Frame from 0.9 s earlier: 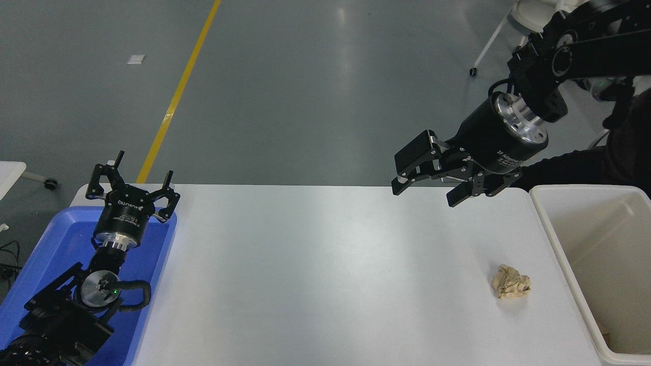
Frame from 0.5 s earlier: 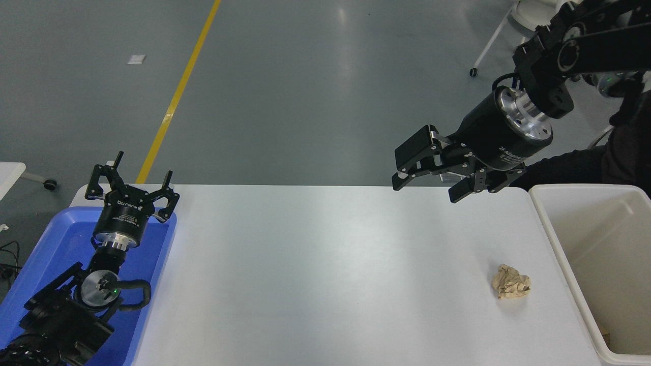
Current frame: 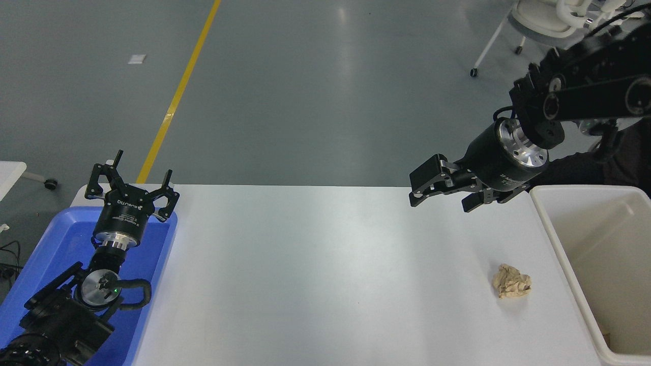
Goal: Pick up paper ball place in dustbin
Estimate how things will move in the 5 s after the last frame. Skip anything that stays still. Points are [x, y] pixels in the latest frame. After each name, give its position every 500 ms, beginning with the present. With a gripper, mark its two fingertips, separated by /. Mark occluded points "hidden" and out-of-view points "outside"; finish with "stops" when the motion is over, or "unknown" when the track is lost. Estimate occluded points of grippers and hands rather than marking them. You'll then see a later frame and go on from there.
crumpled paper ball: [512, 283] [512, 283] [512, 283] [512, 283] [506, 284] [504, 280] [519, 238] [545, 201] [590, 186] [634, 177] [629, 245]
robot's right gripper: [410, 198]/[459, 204] [497, 229]/[541, 228] [526, 261]/[566, 257] [502, 272]/[540, 271] [500, 286]/[514, 286] [505, 284]/[505, 284] [520, 239]/[520, 239] [540, 197]/[540, 197] [582, 185]/[582, 185] outside [648, 236]/[648, 236]

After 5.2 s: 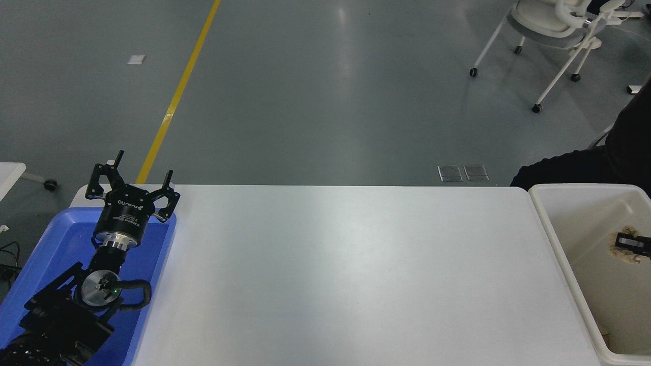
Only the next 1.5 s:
robot's right gripper: [612, 238]/outside [606, 246]/outside [583, 228]/[629, 237] [494, 218]/[538, 224]

